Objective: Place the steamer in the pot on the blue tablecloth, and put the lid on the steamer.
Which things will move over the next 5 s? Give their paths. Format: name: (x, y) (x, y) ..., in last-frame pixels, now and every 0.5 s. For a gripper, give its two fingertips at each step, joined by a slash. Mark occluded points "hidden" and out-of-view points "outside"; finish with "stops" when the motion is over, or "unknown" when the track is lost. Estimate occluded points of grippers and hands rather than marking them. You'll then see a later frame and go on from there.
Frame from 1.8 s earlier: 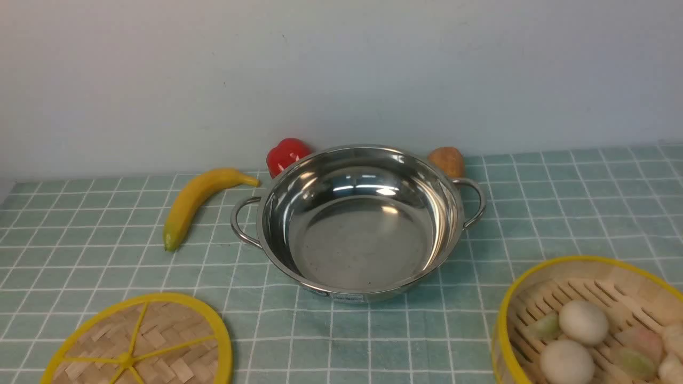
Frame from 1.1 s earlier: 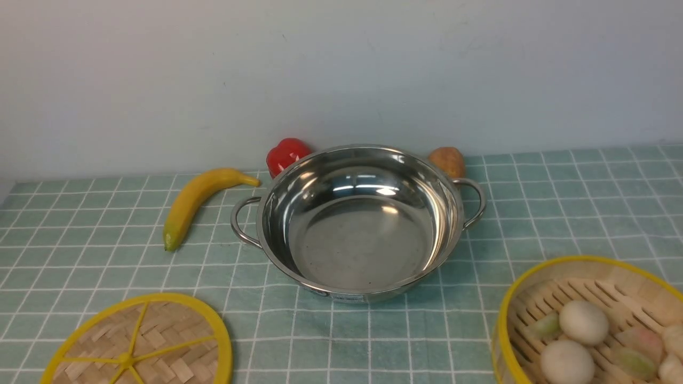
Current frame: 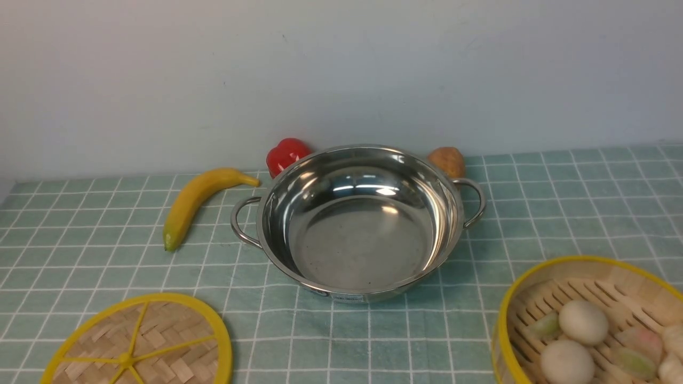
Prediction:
yellow-rimmed bamboo steamer with buns: (600, 341) (600, 341) (600, 341) (600, 341) (597, 340) (577, 329) (498, 276) (420, 224) (358, 187) (362, 208) (372, 212)
robot's right gripper: outside outside outside/(607, 377) (518, 373)/(538, 346) outside (546, 377)/(550, 372) (516, 241)/(520, 236) (365, 199)/(368, 193) (349, 253)/(350, 247) (352, 274)/(353, 268) (365, 280)/(366, 274)

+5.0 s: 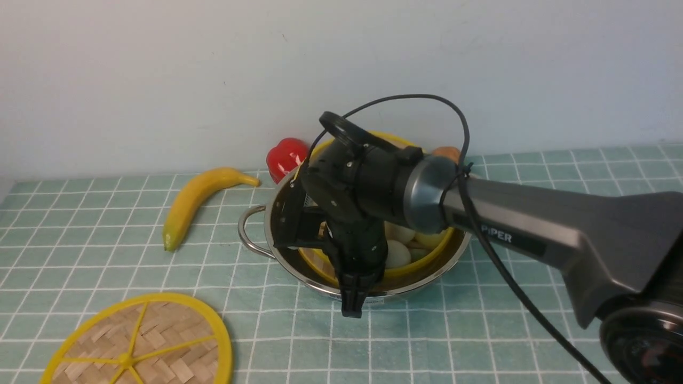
robot's right gripper: (365, 280)/(366, 274) (363, 276)/(364, 271) (359, 279)/(361, 274) (359, 281)/(361, 273) (361, 277)/(367, 254) (352, 279)/(360, 251) (348, 266)/(358, 234) (355, 161)/(356, 160) (359, 126)/(360, 125) (598, 32)/(600, 31) outside

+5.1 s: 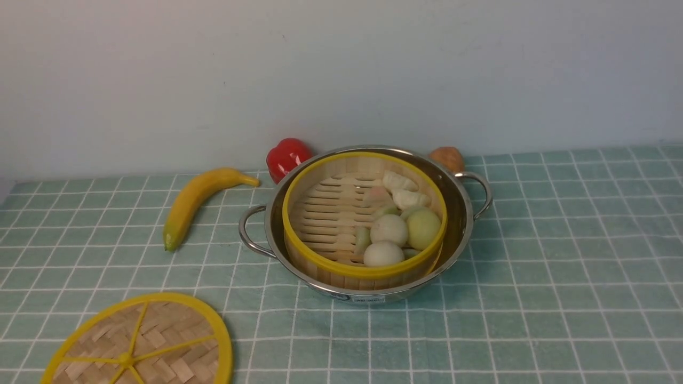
robot's left gripper: outside outside outside outside outside outside/(10, 343) outside outside (68, 350)/(93, 349) (108, 352)/(130, 350) (121, 358)/(142, 355)

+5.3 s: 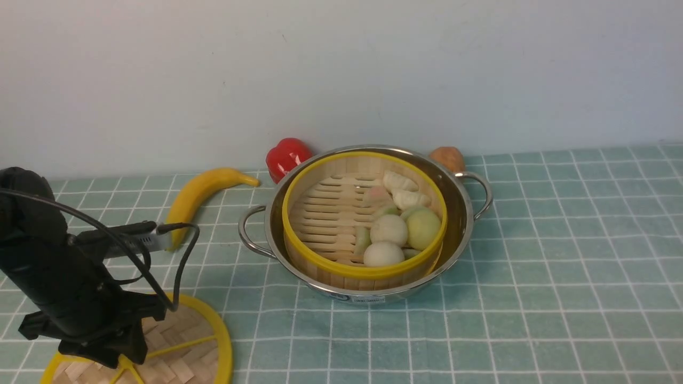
yellow-rimmed woven bamboo lid: (133, 367) (137, 369) (132, 329) (213, 216) (342, 169) (352, 190) (357, 194) (361, 188) (368, 177) (371, 171) (359, 183)
robot's left gripper: (123, 359)/(144, 356) (128, 366)/(138, 365) (112, 328)/(122, 328) (205, 154)/(214, 159) (331, 145)/(337, 152) (341, 169)/(345, 176) (351, 168)/(355, 175) (358, 161)/(362, 169) (346, 142)/(350, 150) (359, 159)/(363, 166) (356, 145)/(360, 153)

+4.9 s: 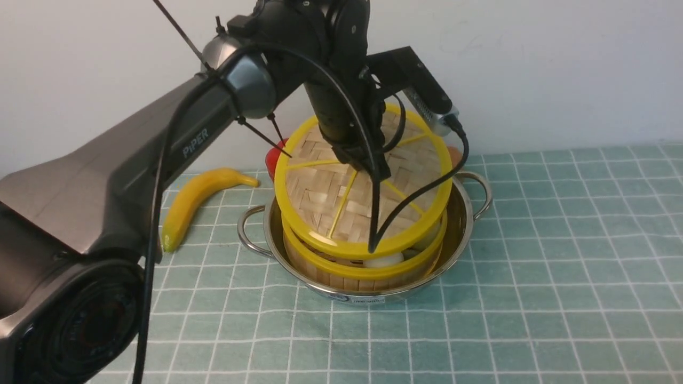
yellow-rimmed woven bamboo lid: (363, 181) (343, 188) (343, 217) (356, 204) (363, 204) (361, 202) (358, 201) (361, 200) (364, 208) stops
robot's left gripper: (357, 155)/(362, 162) (337, 161)/(342, 168) (338, 188)/(341, 195) (351, 179)/(354, 187) (360, 174)/(363, 182) (354, 179)/(357, 187) (354, 169)/(357, 176) (357, 169)/(360, 177) (363, 173)/(366, 181) (365, 179)/(367, 187) (352, 169)/(360, 189)

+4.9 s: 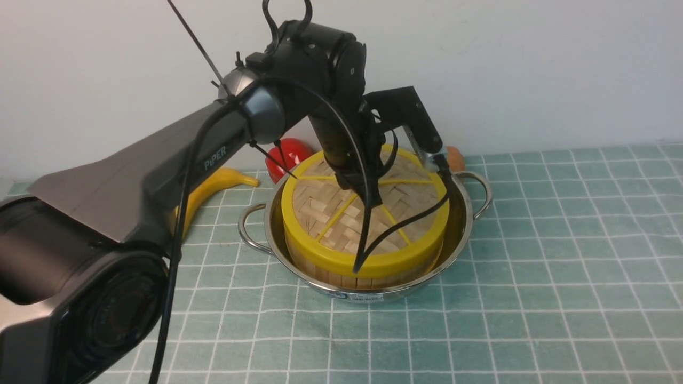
robot's left gripper: (361, 176)/(366, 188) (308, 30)/(335, 67) outside/(336, 24) (100, 117)/(155, 131) outside/(60, 376) outside outside stops

